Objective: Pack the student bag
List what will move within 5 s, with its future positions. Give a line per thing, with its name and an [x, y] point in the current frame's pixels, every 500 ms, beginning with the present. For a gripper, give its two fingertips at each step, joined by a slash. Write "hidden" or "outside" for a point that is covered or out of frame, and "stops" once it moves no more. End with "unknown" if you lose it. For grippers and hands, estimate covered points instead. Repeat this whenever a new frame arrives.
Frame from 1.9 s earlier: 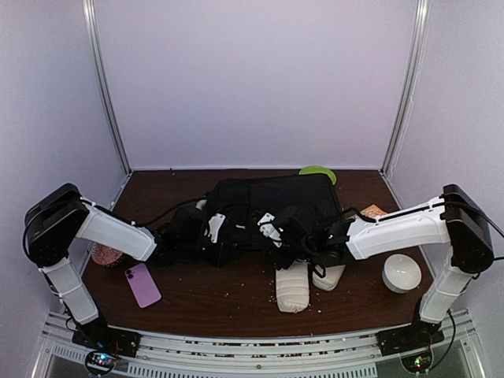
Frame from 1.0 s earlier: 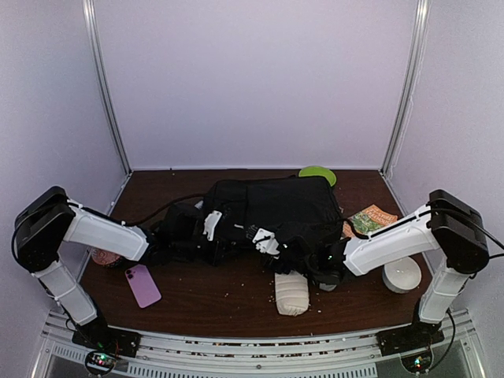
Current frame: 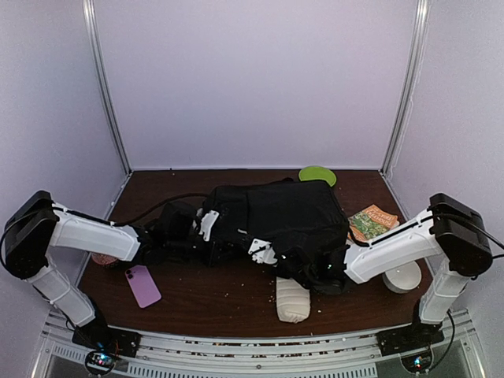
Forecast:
black backpack: [276, 220] [280, 222] [279, 224] [277, 226] [276, 229] [274, 232] [273, 232] [273, 233] [275, 234] [279, 237] [283, 238]
cream quilted pouch: [293, 291] [293, 295] [293, 297] [294, 298] [295, 298] [295, 300] [295, 301] [295, 301] [296, 303] [299, 304] [302, 304]
left gripper: [232, 248]/[230, 254] [219, 244]/[217, 252] [208, 239]/[207, 244] [207, 241]/[206, 246] [212, 249]/[212, 253] [210, 255]/[209, 259] [209, 256]/[209, 261] [209, 256]/[209, 261] [211, 255]/[210, 259] [213, 250]/[213, 255] [216, 247]/[215, 251]
right gripper: [266, 265]/[268, 270] [279, 272]/[282, 276] [284, 275]/[286, 279] [265, 262]/[267, 268] [214, 222]/[216, 235] [208, 230]/[210, 243] [207, 243]/[210, 252] [210, 246]/[212, 252] [221, 250]/[223, 255] [247, 256]/[249, 261] [270, 261]/[272, 266]

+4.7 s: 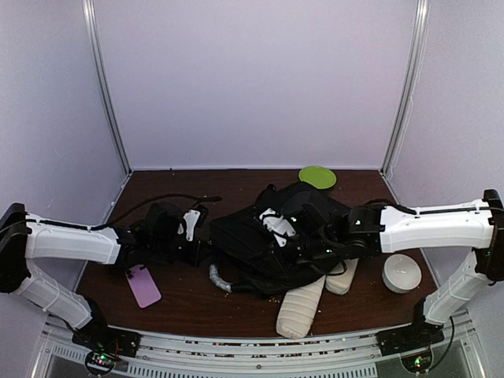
black backpack: [281, 238] [284, 238] [288, 239] [288, 239] [288, 239] [274, 237] [254, 233] [234, 229] [232, 232] [232, 237] [232, 241]
left gripper: [215, 248]/[214, 253] [217, 245]/[216, 250] [222, 240]/[221, 245] [216, 234]/[215, 238] [224, 207]/[224, 212] [219, 211]/[219, 215] [204, 230]/[203, 235] [189, 250]/[188, 254] [179, 243]/[179, 249] [170, 233]/[169, 240] [158, 224]/[158, 231]
right gripper: [261, 259]/[263, 264] [277, 262]/[280, 267] [288, 266]/[291, 270] [277, 257]/[281, 265] [311, 222]/[311, 232] [312, 201]/[312, 210] [291, 189]/[290, 196] [269, 177]/[269, 183] [251, 202]/[252, 209] [233, 232]/[237, 241] [211, 261]/[217, 271]

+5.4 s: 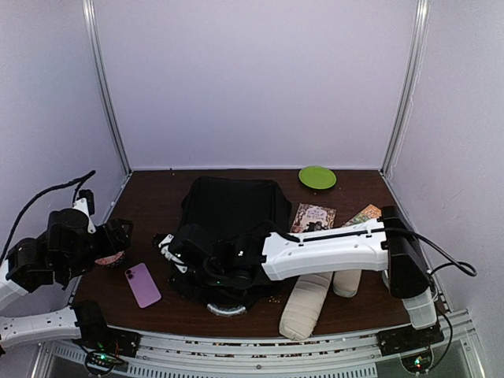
black backpack: [232, 241] [232, 241] [238, 240] [249, 238] [252, 237] [254, 237] [256, 238] stops
cream quilted pouch: [306, 301] [306, 301] [306, 301] [311, 302] [312, 303] [313, 303] [314, 304] [314, 304] [315, 304] stops
left gripper: [132, 224]/[131, 231] [126, 229]/[124, 235] [134, 232]/[132, 239] [185, 251]/[184, 257] [214, 263]/[213, 271] [224, 270]/[222, 275] [227, 270]/[225, 275] [224, 269]/[222, 273] [213, 266]/[211, 271] [206, 264]/[204, 270] [202, 243]/[199, 251]
right gripper: [170, 277]/[176, 284] [168, 280]/[172, 285] [188, 277]/[192, 282] [218, 259]/[221, 264] [224, 258]/[227, 262] [231, 259]/[234, 264] [235, 260]/[238, 264] [235, 259]/[238, 263] [237, 259]/[241, 263] [237, 259]/[240, 266] [257, 226]/[259, 233]

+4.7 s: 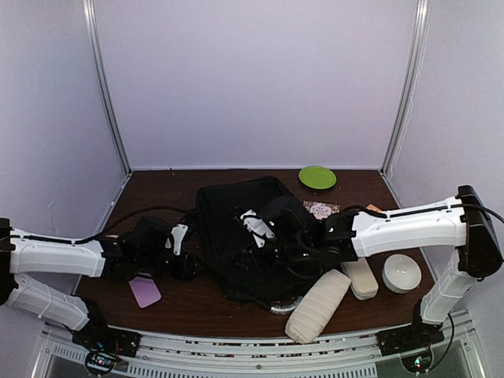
black backpack: [258, 240] [258, 240] [258, 240] [258, 240] [254, 239] [248, 239] [248, 231] [245, 228] [237, 235] [236, 235] [228, 233]
left gripper: [206, 263]/[203, 271] [200, 233]/[197, 241] [235, 282]/[228, 288] [251, 303]/[242, 307] [238, 284]/[230, 289] [221, 258]/[216, 263] [232, 234]/[230, 238] [233, 213]/[233, 218] [223, 220]/[224, 225] [223, 220]/[224, 225] [219, 221]/[220, 226]
right gripper: [235, 259]/[239, 267] [267, 209]/[269, 216] [298, 218]/[300, 225] [307, 227]/[309, 234] [294, 230]/[296, 235] [258, 207]/[260, 212] [283, 189]/[285, 195] [303, 203]/[307, 211] [271, 200]/[280, 211] [275, 211]/[282, 220] [266, 203]/[271, 211]

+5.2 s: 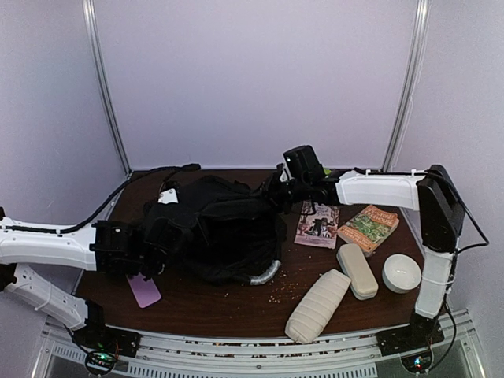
orange paperback book: [369, 228] [369, 228] [369, 228] [369, 228] [369, 228] [369, 228] [367, 228] [367, 214] [369, 195] [343, 173] [308, 198]
left gripper: [216, 221]/[217, 226] [227, 231]/[228, 236] [231, 234]/[232, 239] [234, 237]/[234, 242] [234, 238]/[235, 243] [234, 238]/[235, 243] [234, 239]/[235, 244] [235, 230]/[236, 236] [237, 217]/[237, 226] [224, 189]/[224, 199] [261, 166]/[260, 171]
right gripper: [255, 192]/[259, 198] [257, 195]/[262, 198] [346, 203]/[353, 214] [381, 213]/[390, 226] [380, 221]/[387, 231] [378, 223]/[383, 232] [378, 223]/[381, 230] [381, 206]/[384, 211] [385, 184]/[388, 189] [362, 158]/[365, 162] [323, 164]/[324, 168]

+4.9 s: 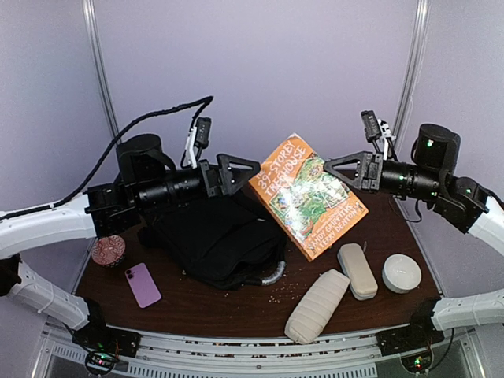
orange paperback book: [308, 197] [306, 203] [296, 219] [283, 247] [284, 257] [285, 262] [282, 263] [277, 263] [272, 257] [260, 217] [244, 151]
left gripper: [260, 165]/[259, 169] [266, 174]/[266, 179] [237, 199]/[236, 205] [230, 224]/[230, 230] [234, 229]/[234, 234] [246, 232]/[246, 238] [261, 238]/[260, 243] [265, 244]/[262, 248] [263, 239]/[260, 243] [248, 201]/[245, 205] [225, 137]/[223, 142]
right gripper: [324, 165]/[324, 169] [317, 164]/[318, 168] [297, 186]/[298, 190] [282, 220]/[284, 223] [286, 241]/[290, 244] [287, 253]/[292, 256] [284, 256]/[289, 259] [282, 257]/[288, 260] [281, 242]/[288, 247] [287, 210]/[293, 222] [298, 174]/[304, 198]

